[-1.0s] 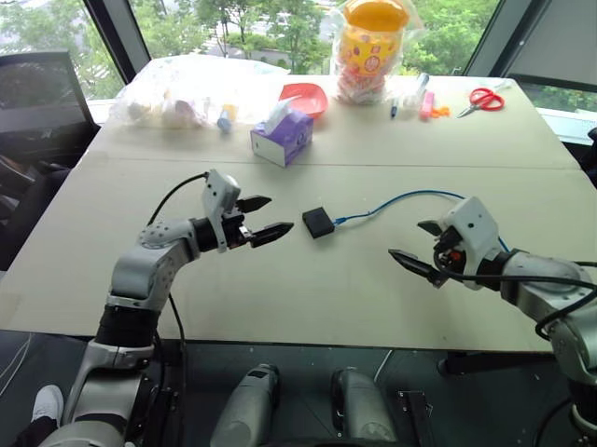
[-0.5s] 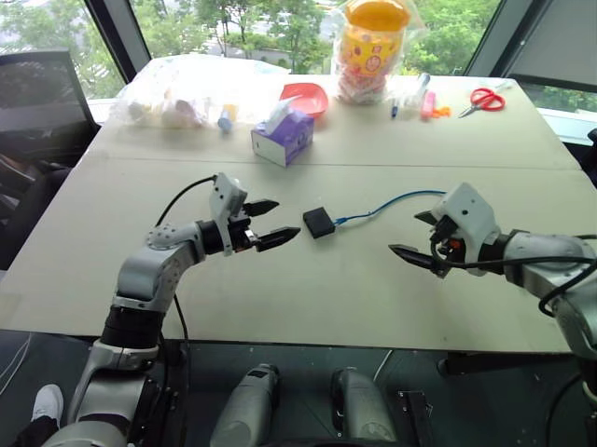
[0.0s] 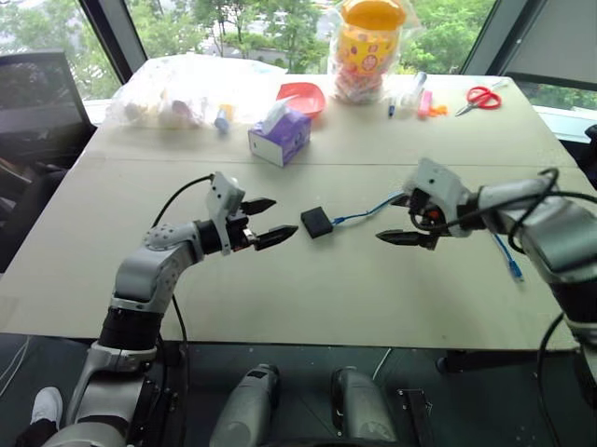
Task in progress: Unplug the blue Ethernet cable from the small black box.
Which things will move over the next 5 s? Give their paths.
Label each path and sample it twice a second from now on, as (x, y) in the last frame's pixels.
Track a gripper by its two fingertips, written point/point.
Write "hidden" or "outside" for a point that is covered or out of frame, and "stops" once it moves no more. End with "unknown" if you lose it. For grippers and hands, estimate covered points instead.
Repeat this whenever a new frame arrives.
small black box: (316, 223) (312, 223) (301, 217) (318, 181) (314, 189) (301, 198) (292, 198) (284, 198) (284, 203) stops
blue Ethernet cable: (435, 210) (431, 210) (424, 212) (438, 210) (437, 212) (430, 213) (424, 214) (417, 216) (418, 223) (418, 227) (417, 228)
left gripper: (277, 202)/(298, 227) (266, 203)/(290, 228) (262, 202)/(286, 227) (265, 193)/(288, 214) (283, 179)/(302, 194) (296, 185)/(308, 199) (292, 192)/(302, 204) (287, 200)/(297, 209) (289, 207)/(298, 216) stops
right gripper: (388, 203)/(375, 235) (349, 209)/(340, 237) (324, 220)/(321, 225) (337, 192)/(334, 196) (340, 192)/(337, 199) (329, 195)/(327, 206) (330, 194)/(322, 219) (330, 193)/(318, 233) (315, 204)/(304, 226) (309, 209)/(303, 220) (308, 212)/(305, 219)

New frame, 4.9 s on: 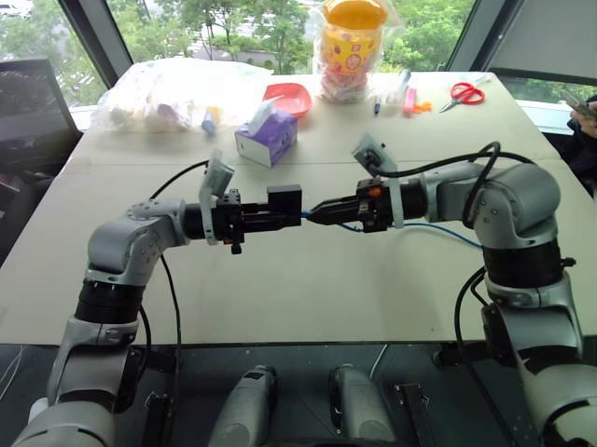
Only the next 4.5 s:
small black box: (285, 206) (282, 208) (284, 215) (281, 216) (281, 213) (282, 212) (282, 212) (281, 213) (281, 218) (274, 211)
left gripper: (289, 210)/(298, 219) (286, 210)/(296, 221) (288, 218)/(297, 228) (285, 219)/(294, 229) (286, 216)/(295, 226) (286, 214)/(295, 226) (286, 215)/(295, 226) (286, 216)/(295, 227) (286, 221)/(294, 232) (279, 214)/(286, 225)
right gripper: (309, 211)/(305, 219) (307, 213)/(303, 221) (310, 220)/(306, 228) (316, 222)/(312, 231) (307, 214)/(300, 230) (302, 214)/(298, 226) (303, 217)/(300, 227) (304, 220)/(300, 229) (305, 224)/(300, 234) (334, 207)/(332, 213)

